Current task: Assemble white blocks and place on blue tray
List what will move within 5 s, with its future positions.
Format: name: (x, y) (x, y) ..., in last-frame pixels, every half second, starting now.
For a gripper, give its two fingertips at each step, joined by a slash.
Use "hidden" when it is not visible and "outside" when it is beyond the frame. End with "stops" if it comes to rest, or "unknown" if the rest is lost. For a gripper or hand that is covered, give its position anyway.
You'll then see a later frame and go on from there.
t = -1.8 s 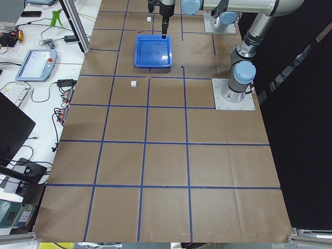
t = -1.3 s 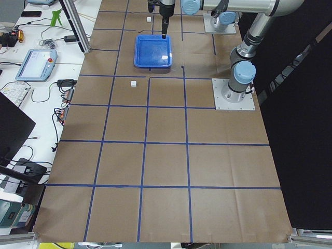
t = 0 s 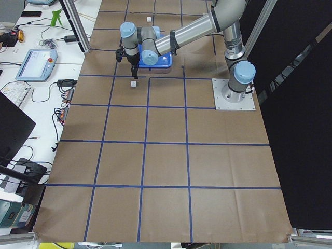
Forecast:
white block: (133, 84) (133, 84) (135, 78) (138, 69) (141, 60) (146, 56) (153, 54) stops
white block: (149, 19) (149, 19) hidden hidden hidden hidden (149, 19) (148, 18) (147, 17) (146, 15) (146, 12)
robot's left gripper: (137, 78)/(138, 68) (133, 88)/(134, 78) (133, 88)/(134, 83) (134, 79)/(135, 75) (139, 62)/(142, 59) (146, 54)/(151, 53) (154, 55)/(158, 54) (153, 54)/(157, 54) (153, 55)/(158, 55) (150, 53)/(160, 52) (152, 46)/(164, 45)
robot's right gripper: outside (148, 3)/(137, 2) (150, 15)/(140, 14) (152, 17)/(142, 17) (154, 19)/(145, 19) (155, 19)/(145, 20) (153, 21)/(147, 21) (153, 20)/(147, 21) (152, 20)/(148, 20) (150, 17)/(146, 16) (149, 11)/(145, 11)

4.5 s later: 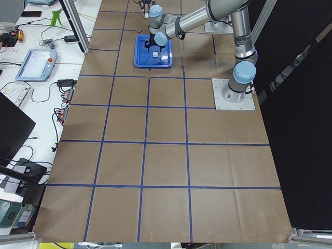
white block: (146, 15) (146, 12) (148, 19) (150, 31) (151, 39) (152, 46) (154, 48) (156, 50) stops
robot's left gripper: (150, 52)/(160, 52) (153, 45)/(164, 44) (158, 37)/(168, 32) (161, 31)/(168, 23) (163, 30)/(167, 22) stops
robot's right gripper: (149, 16)/(145, 16) (149, 11)/(145, 11) (151, 20)/(147, 20) (153, 33)/(149, 33) (154, 43)/(150, 42) (155, 48)/(151, 48) (157, 51)/(153, 50) stops

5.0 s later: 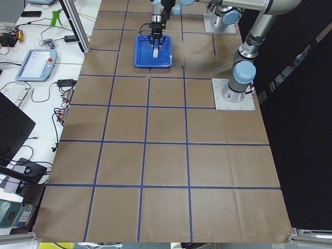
robot's right gripper: (159, 52)/(154, 52) (159, 52)/(154, 52) (159, 52)/(155, 52) (159, 52)/(155, 52) (159, 53)/(155, 53) (159, 53)/(155, 53) (159, 53)/(155, 53) (159, 53)/(154, 53) (160, 53)/(154, 53) (161, 52)/(152, 52) (157, 47)/(146, 46)

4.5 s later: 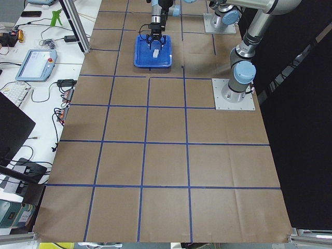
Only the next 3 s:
robot's right gripper: (161, 52)/(152, 51) (156, 47)/(145, 45) (154, 34)/(143, 32) (152, 19)/(144, 16) (156, 4)/outside outside outside

